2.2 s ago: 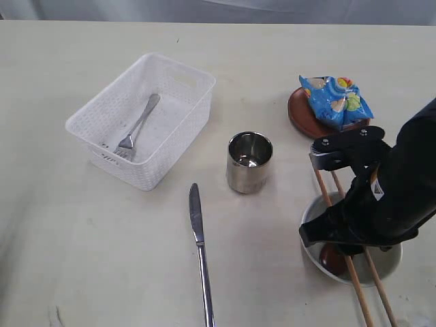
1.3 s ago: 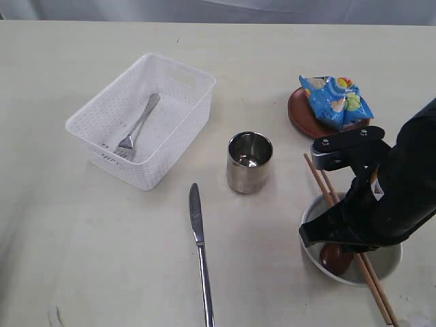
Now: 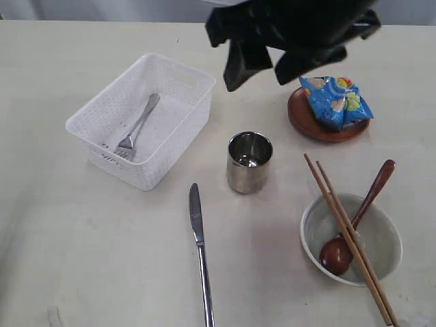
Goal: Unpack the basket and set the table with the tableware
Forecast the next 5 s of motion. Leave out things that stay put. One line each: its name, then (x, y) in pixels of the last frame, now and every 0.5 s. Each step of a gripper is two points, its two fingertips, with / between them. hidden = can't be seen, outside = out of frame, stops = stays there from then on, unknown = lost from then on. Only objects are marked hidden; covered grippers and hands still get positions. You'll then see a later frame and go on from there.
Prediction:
metal fork: (138, 127) (138, 127) (138, 127) (138, 127) (138, 127) (138, 127) (143, 129) (149, 132) (148, 111) (144, 74) (183, 112)
white plastic basket: (141, 121) (141, 121) (141, 121) (141, 121) (141, 121) (141, 121) (145, 122) (152, 124) stops
robot's right gripper: (229, 87)/(278, 82) (102, 91)/(139, 94) (114, 125)/(144, 126) (118, 135)/(147, 137) (119, 138)/(145, 139) (136, 144)/(136, 144) (118, 140)/(144, 140) (141, 143)/(166, 139) (150, 154)/(153, 154) (137, 77)/(140, 76) (180, 107)/(184, 106)

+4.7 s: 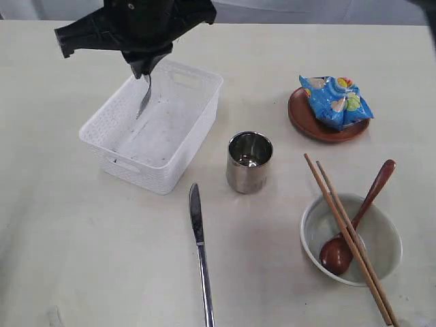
metal fork: (146, 72) (208, 139) (206, 243) (194, 259) (206, 266) (198, 267) (196, 266) hidden (191, 266) (193, 266) (197, 266)
robot's right gripper: (138, 70)/(141, 69) (203, 155)/(206, 153) (230, 254)/(229, 250) (221, 237)/(217, 235) (225, 232)/(221, 232) (202, 243)/(198, 244) (201, 241)/(197, 241) (214, 273)/(211, 273) (199, 256)/(196, 256) stops

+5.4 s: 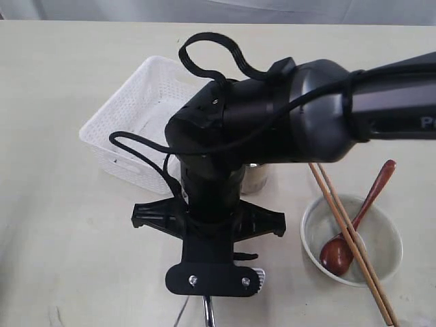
robot's right gripper: (208, 251)/(204, 251) (209, 252)/(206, 252) (211, 250)/(208, 250) (206, 246)/(203, 246) (212, 247)/(196, 246) (239, 253)/(167, 244) (108, 292)/(133, 195) (176, 258)/(254, 230) (138, 223)/(217, 210) (173, 279)/(248, 257) (167, 281)/(242, 263)

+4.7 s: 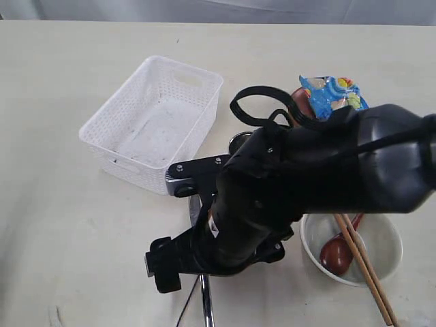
white plastic basket: (151, 124) (151, 124) (151, 124) (151, 124) (142, 122) (126, 119) (120, 117) stops
steel cup: (249, 162) hidden (249, 162) (249, 162) (249, 162) (249, 162) (249, 162) (249, 162) (249, 162) (249, 162) (239, 127)
robot's right gripper: (171, 278)/(244, 257) (171, 285)/(247, 267) (179, 191)/(221, 176) (202, 102)/(224, 101) (181, 92)/(188, 93) (193, 57)/(203, 56) (237, 142)/(263, 136) (227, 163)/(250, 157) (214, 153)/(244, 144) (217, 168)/(240, 161) (218, 140)/(221, 139)

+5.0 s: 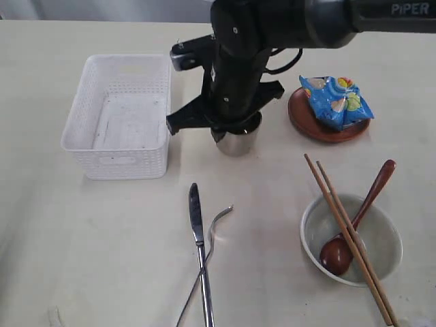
metal fork: (202, 269) (202, 269) (202, 269) (202, 269) (202, 269) (202, 269) (202, 269) (202, 269) (212, 269) (242, 260) (242, 247)
steel cup: (239, 127) (245, 116) stops
robot's right gripper: (218, 140)/(221, 139) (225, 125)/(228, 124) (212, 126)/(236, 119) (203, 101)/(235, 93) (203, 79)/(209, 77) (239, 213)/(239, 213) (197, 314)/(226, 297) (196, 262)/(230, 242) (205, 257)/(228, 243) (217, 231)/(217, 231) (212, 207)/(213, 206)

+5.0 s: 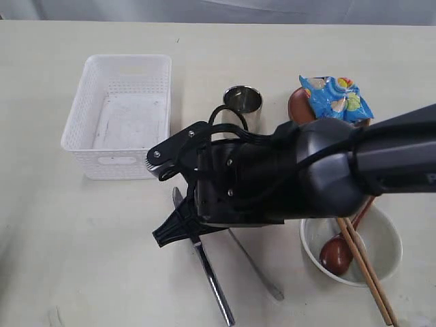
metal fork: (242, 247) (242, 247) (242, 247) (242, 247) (242, 247) (229, 257) (232, 251) (240, 240) (248, 229) stops
metal table knife: (202, 255) (202, 255) (202, 255) (202, 255) (202, 255) (205, 254) (217, 244) (231, 233) (245, 221) (243, 222) (240, 218)
robot's right gripper: (212, 207)/(213, 206) (210, 222)/(236, 203) (189, 223)/(215, 205) (195, 246)/(239, 213) (192, 262)/(235, 228) (198, 260)/(228, 236) (231, 235)/(235, 231) (252, 217)/(255, 216) (242, 219)/(244, 217) (235, 220)/(242, 217) (224, 229)/(254, 213)

